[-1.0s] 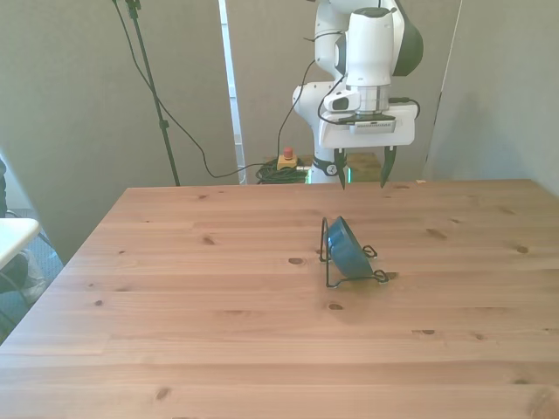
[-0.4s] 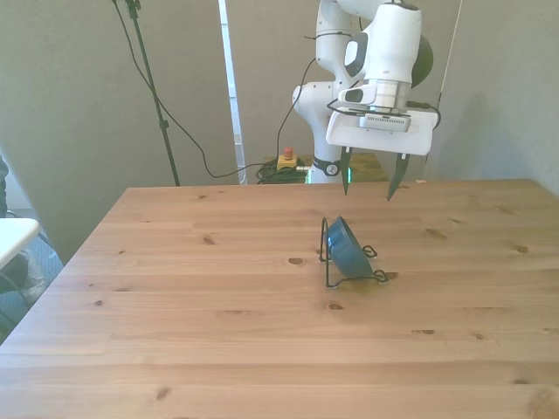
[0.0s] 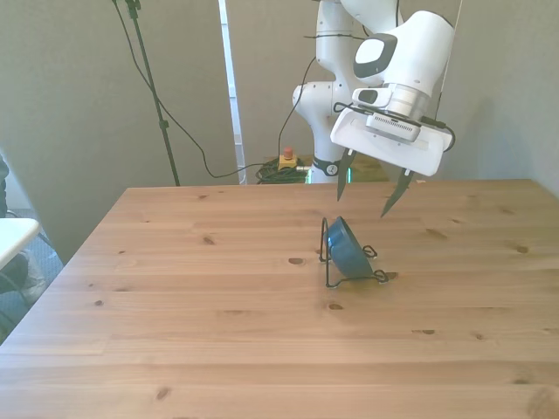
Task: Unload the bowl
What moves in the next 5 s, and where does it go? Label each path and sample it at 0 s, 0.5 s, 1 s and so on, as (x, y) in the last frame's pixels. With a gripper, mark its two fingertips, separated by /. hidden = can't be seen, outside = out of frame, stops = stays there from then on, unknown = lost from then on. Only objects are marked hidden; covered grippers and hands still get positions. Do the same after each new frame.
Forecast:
blue bowl: (349, 250) (349, 250) (349, 250) (349, 250) (349, 250) (349, 250) (350, 249) (352, 248) (362, 245) (375, 242) (399, 247)
gripper: (342, 199)/(382, 213) (336, 204)/(373, 225) (328, 208)/(365, 230) (322, 211)/(357, 235) (324, 214)/(354, 236) (329, 221)/(346, 232) (334, 224)/(337, 227) (343, 222)/(343, 222) (348, 219)/(348, 219) (360, 215)/(360, 215) (384, 215)/(384, 215)

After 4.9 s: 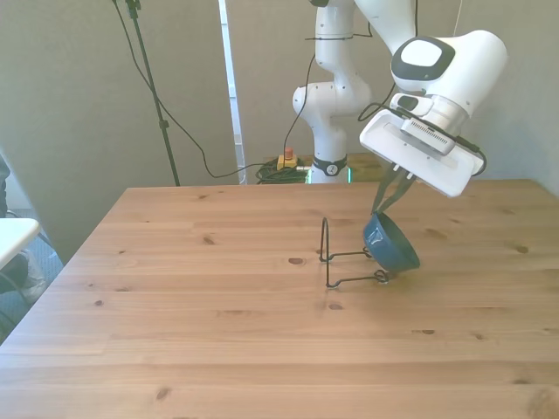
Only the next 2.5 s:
blue bowl: (390, 244) (435, 260) (465, 304) (481, 323) stops
gripper: (379, 213)/(379, 213) (407, 234)/(407, 234) (426, 281)/(426, 281) (439, 310)/(439, 310) (436, 312)/(436, 312) (430, 305)/(451, 308)

